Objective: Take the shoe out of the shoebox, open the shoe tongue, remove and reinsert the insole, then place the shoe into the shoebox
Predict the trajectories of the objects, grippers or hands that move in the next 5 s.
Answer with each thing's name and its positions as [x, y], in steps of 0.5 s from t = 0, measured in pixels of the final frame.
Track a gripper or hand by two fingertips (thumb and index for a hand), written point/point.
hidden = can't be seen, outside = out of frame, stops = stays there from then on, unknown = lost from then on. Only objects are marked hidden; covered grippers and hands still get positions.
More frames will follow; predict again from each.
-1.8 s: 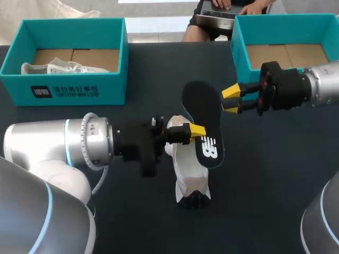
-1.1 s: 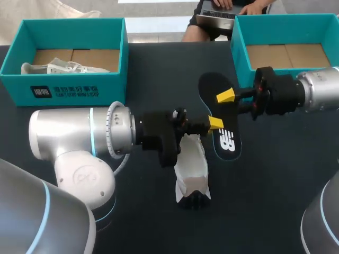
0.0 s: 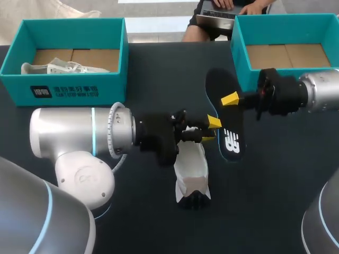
black insole with white logo: [226, 113] [224, 117] [223, 120] [222, 121] [221, 122] [220, 120] [220, 118] [222, 117] [224, 116] stops
robot's left gripper: [220, 128]/[217, 135] [206, 105]/[193, 126] [210, 100]/[189, 120] [215, 90]/[189, 109] [218, 91]/[188, 108] [225, 95]/[192, 106] [229, 94]/[197, 100] [236, 90]/[204, 96] [236, 88]/[203, 95] [226, 81]/[193, 93] [225, 82]/[194, 99]
robot's right gripper: [221, 106]/[221, 107] [220, 112]/[220, 113] [218, 114]/[218, 115] [217, 114]/[217, 115] [216, 116]/[216, 117] [214, 116]/[214, 117] [215, 112]/[215, 113] [217, 111]/[217, 112] [218, 111]/[218, 112] [222, 110]/[222, 111] [221, 108]/[221, 109]

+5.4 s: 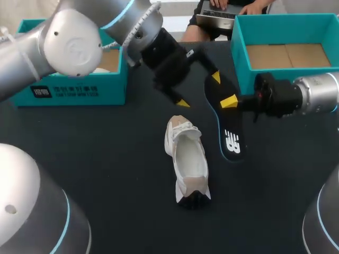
black insole with white logo: [226, 115] [224, 119] [219, 120] [214, 121] [209, 122] [208, 122] [208, 124] [201, 118] [187, 107] [182, 104] [183, 105]
robot's left gripper: [216, 84]/[190, 105] [211, 81]/[193, 107] [205, 81]/[195, 109] [201, 90]/[195, 114] [206, 100]/[204, 113] [211, 102]/[210, 110] [212, 106]/[212, 108] [206, 102]/[206, 104] [192, 97]/[192, 100] [188, 96]/[187, 99] [188, 96]/[187, 99]
robot's right gripper: [221, 108]/[221, 110] [219, 111]/[219, 112] [219, 111]/[219, 112] [212, 111]/[212, 112] [204, 114]/[204, 115] [203, 114]/[203, 115] [203, 115]/[203, 116] [217, 112]/[215, 122] [226, 116]/[226, 116] [227, 119]/[228, 112] [221, 128]/[226, 110]

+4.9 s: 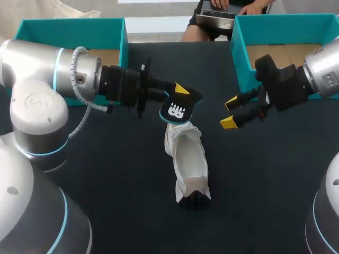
black insole with white logo: [183, 104] [181, 111] [172, 139] [169, 158] [171, 164] [170, 164] [172, 166] [180, 169] [188, 172] [192, 171] [192, 169]
robot's left gripper: [188, 96]/[188, 99] [190, 103]/[189, 105] [184, 132]/[183, 135] [181, 152]/[181, 155] [183, 155]/[183, 158] [183, 155]/[183, 157] [183, 161]/[183, 163] [190, 169]/[190, 171] [197, 168]/[197, 170] [198, 165]/[198, 167] [196, 162]/[196, 164]
robot's right gripper: [222, 127]/[227, 111] [222, 139]/[225, 112] [228, 155]/[220, 127] [220, 174]/[212, 147] [217, 174]/[209, 146] [213, 173]/[207, 145] [217, 171]/[210, 143] stops

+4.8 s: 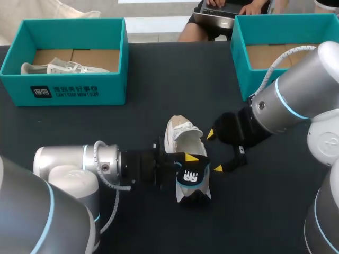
black insole with white logo: [193, 169] [192, 170] [191, 171] [191, 163] [191, 163] [191, 157] [190, 156] [189, 155] [189, 152] stops
robot's left gripper: [198, 163]/[198, 165] [195, 162]/[195, 164] [196, 153]/[196, 166] [193, 158]/[193, 166] [191, 167]/[191, 170] [192, 161]/[192, 163] [190, 156]/[190, 164] [191, 166]/[191, 168] [190, 161]/[190, 163] [193, 153]/[193, 163] [191, 168]/[191, 172]

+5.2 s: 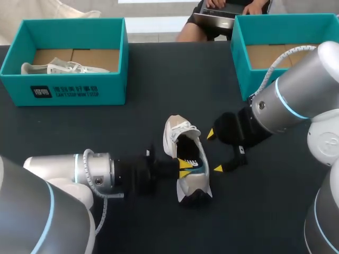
hand on the left: [224, 5]/[220, 7] [225, 5]/[221, 8] [226, 5]/[223, 8] [227, 5]/[223, 8] [226, 5]/[223, 8] [227, 4]/[223, 7] [229, 4]/[225, 7] [231, 5]/[228, 8] stops
robot's left gripper: [191, 169]/[191, 171] [194, 164]/[194, 166] [191, 149]/[192, 166] [188, 143]/[190, 164] [187, 127]/[179, 156] [194, 117]/[176, 144] [195, 118]/[173, 142] [193, 124]/[168, 138] [186, 133]/[180, 135] [185, 155]/[185, 155] [190, 167]/[190, 167]
robot's right gripper: [217, 171]/[210, 143] [217, 171]/[210, 143] [217, 171]/[210, 143] [217, 171]/[210, 143] [217, 171]/[210, 143] [217, 169]/[212, 141] [249, 152]/[240, 125] [271, 136]/[262, 107] [274, 136]/[265, 107] stops

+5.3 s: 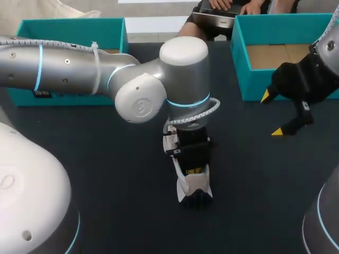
robot's left gripper: [193, 175]/[193, 175] [191, 186]/[190, 186] [197, 169]/[197, 169] [195, 156]/[185, 157] [201, 154]/[172, 157] [204, 139]/[175, 144] [195, 144]/[180, 146] [191, 149]/[178, 151] [197, 147]/[168, 157] [192, 160]/[168, 179] [183, 159]/[173, 187]

